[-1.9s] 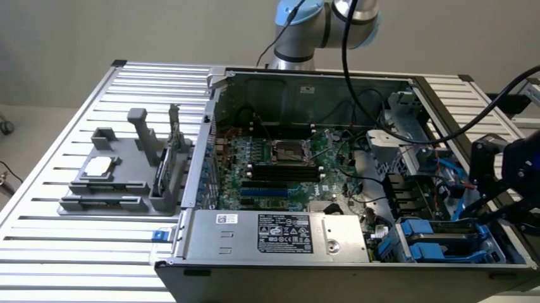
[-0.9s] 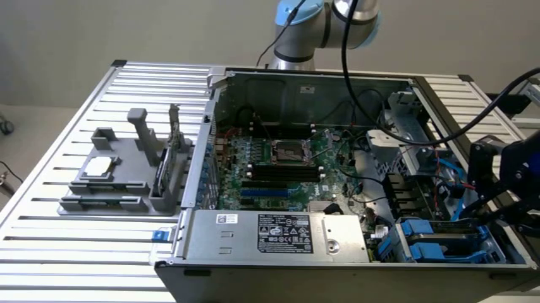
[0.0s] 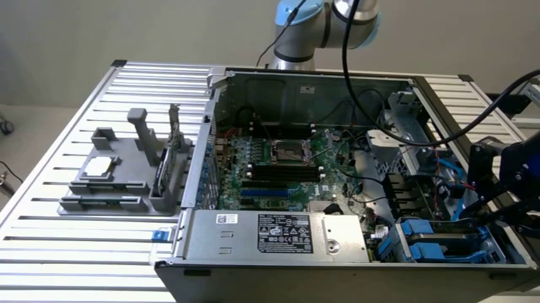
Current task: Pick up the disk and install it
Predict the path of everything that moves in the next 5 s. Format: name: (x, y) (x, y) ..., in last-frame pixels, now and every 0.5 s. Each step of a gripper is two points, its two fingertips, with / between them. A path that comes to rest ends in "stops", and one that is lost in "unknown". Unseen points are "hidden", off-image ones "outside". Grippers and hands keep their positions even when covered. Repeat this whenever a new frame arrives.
gripper: (478, 221)/(468, 211) (477, 221)/(468, 211) (477, 221)/(468, 211) (474, 218)/(470, 214) (474, 218)/(470, 214) (474, 218)/(470, 213) (473, 217)/(469, 213) (474, 215)/(470, 211) (473, 214)/(469, 209) (469, 212)/(465, 208) (465, 212)/(462, 208)

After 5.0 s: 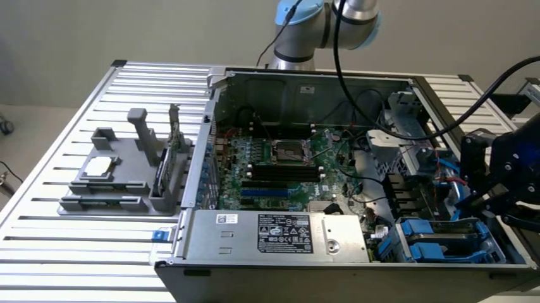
gripper: (465, 212)/(462, 208) (467, 212)/(463, 208) (468, 212)/(464, 208) (468, 212)/(464, 207) (468, 212)/(465, 208) (461, 212)/(458, 208) (451, 212)/(448, 207) (450, 213)/(447, 209) (452, 219)/(450, 214) (457, 225)/(455, 220) (460, 227)/(457, 222)

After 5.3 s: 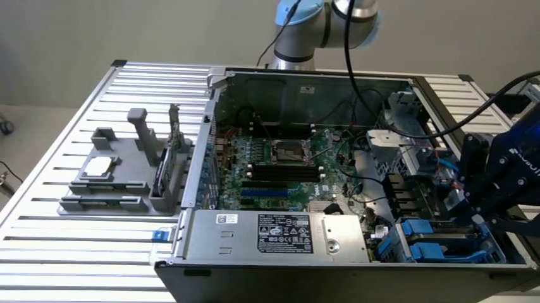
gripper: (458, 223)/(455, 218) (457, 219)/(454, 215) (458, 219)/(455, 214) (458, 217)/(455, 212) (456, 212)/(453, 208) (456, 212)/(453, 208) (459, 214)/(456, 209) (457, 215)/(455, 210) stops

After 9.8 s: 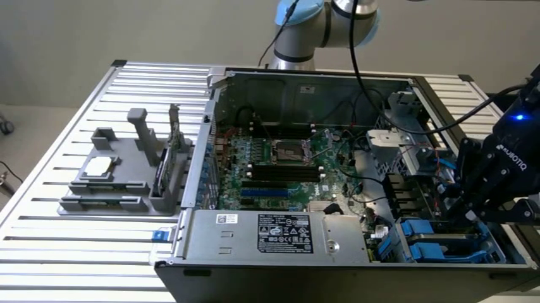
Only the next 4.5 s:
gripper: (455, 224)/(452, 220) (454, 224)/(452, 220) (454, 224)/(452, 220) (456, 225)/(452, 218) (459, 224)/(453, 214) (464, 218)/(458, 209) (471, 212)/(465, 202) (469, 208)/(463, 199) (456, 208)/(450, 198) (448, 205)/(442, 195)

